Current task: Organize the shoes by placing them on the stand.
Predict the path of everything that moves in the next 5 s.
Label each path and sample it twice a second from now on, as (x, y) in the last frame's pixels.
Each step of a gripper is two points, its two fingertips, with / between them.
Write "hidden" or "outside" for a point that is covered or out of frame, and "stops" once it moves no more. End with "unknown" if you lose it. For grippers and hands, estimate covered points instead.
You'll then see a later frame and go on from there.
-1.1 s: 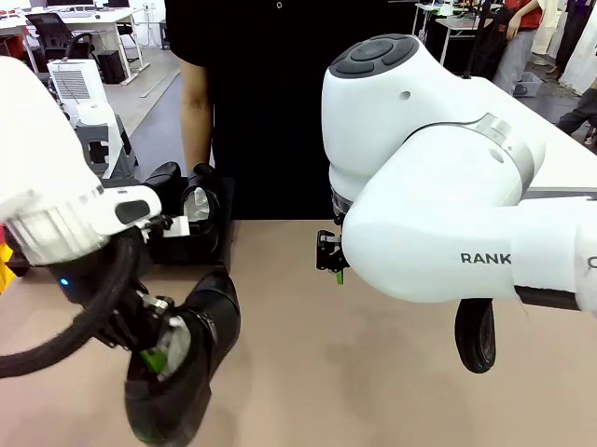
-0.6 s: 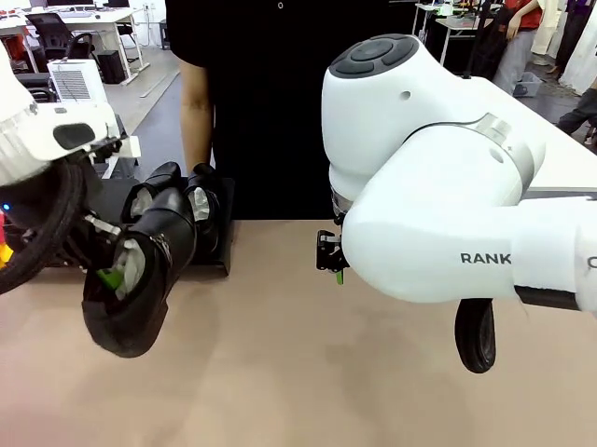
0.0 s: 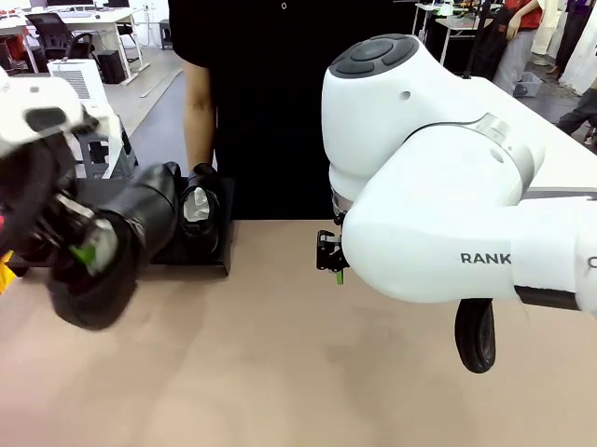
black leather shoe: (114, 247) (85, 226) (56, 204) (44, 192) (47, 177) (65, 182) (78, 187) (91, 188) (92, 193) (94, 198) (95, 205)
robot's left gripper: (94, 263)/(91, 262) (26, 207)/(23, 206) (15, 204)/(12, 203) (12, 203)/(10, 202) (25, 180)/(22, 179) (45, 195)/(42, 195) (60, 198)/(58, 198) (73, 199)/(71, 199) (80, 204)/(78, 204) (81, 210)/(79, 210) (82, 210)/(68, 210)

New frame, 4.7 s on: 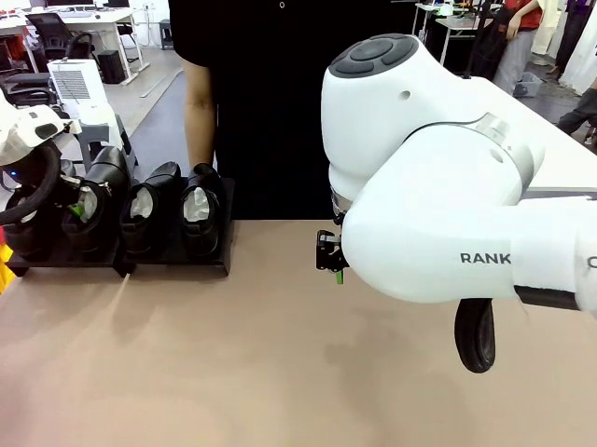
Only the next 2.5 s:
robot's left gripper: (80, 211)/(77, 211) (84, 207)/(62, 207) (86, 194)/(47, 191) (86, 184)/(45, 177) stops

